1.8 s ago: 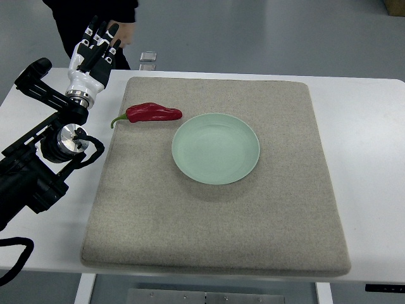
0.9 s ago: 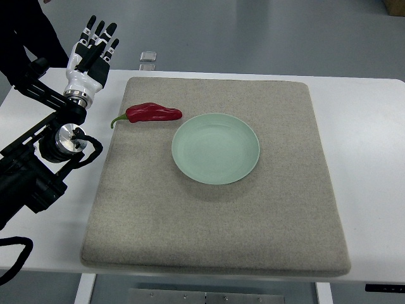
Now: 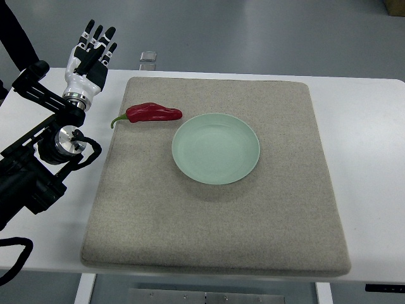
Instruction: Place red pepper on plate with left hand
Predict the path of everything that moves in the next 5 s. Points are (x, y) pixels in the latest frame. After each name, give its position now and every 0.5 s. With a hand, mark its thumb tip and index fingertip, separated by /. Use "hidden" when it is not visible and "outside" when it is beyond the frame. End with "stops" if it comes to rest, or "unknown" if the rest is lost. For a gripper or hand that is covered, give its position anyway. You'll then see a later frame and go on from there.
black and white robot hand: (113, 28)/(92, 20) (120, 29)/(97, 21) (133, 38)/(107, 20) (151, 50)/(121, 17) (166, 80)/(151, 36) (159, 91)/(154, 49) (148, 102)/(149, 70) (149, 105)/(153, 69) (144, 113)/(151, 76) (144, 117)/(151, 84) (148, 118)/(156, 91)

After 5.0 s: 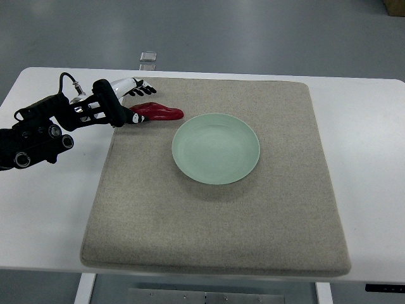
red pepper: (152, 112) (152, 112) (152, 112) (152, 112) (151, 113) (153, 111) (169, 96) (208, 114) (211, 139) (213, 147) (217, 147)
black and white robot hand: (148, 118)/(156, 91) (150, 118)/(157, 93) (152, 119)/(158, 97) (152, 120)/(158, 101) (151, 118)/(157, 102) (154, 116)/(159, 101) (170, 101)/(174, 86) (208, 120)/(218, 105) (211, 144)/(223, 130) (213, 152)/(224, 139) (217, 151)/(229, 137)

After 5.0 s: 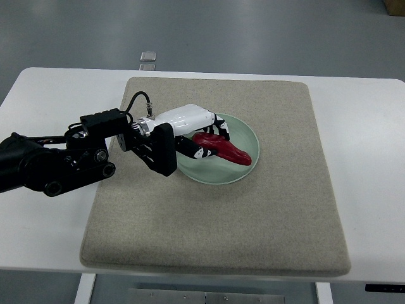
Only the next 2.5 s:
black and white robot hand: (217, 151)/(228, 139) (216, 143)/(238, 104) (209, 83)/(208, 35) (170, 37)/(148, 4) (138, 32)/(115, 16) (125, 34)/(104, 29)

